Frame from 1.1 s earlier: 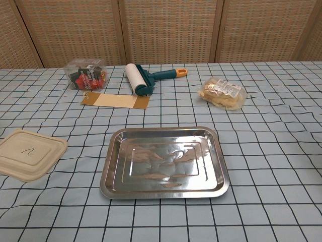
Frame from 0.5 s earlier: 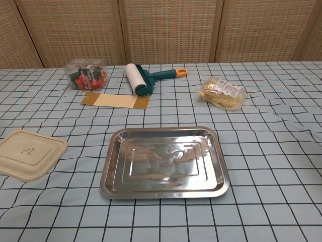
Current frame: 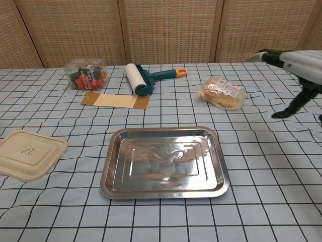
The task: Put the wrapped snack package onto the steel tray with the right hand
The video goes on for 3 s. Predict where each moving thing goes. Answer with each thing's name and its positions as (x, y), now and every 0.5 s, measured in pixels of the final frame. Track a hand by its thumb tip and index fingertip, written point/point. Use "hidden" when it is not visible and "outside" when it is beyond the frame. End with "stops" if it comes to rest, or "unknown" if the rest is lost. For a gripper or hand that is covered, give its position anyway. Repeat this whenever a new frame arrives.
wrapped snack package: (222, 93) (222, 93) (222, 93) (215, 93) (192, 93) (159, 107) (165, 152)
right robot hand: (272, 116)/(249, 60) (228, 104)/(217, 64) (227, 103)/(219, 69) (218, 103)/(213, 76) (193, 100)/(190, 78) (163, 113)/(154, 81) (166, 141)/(144, 91)

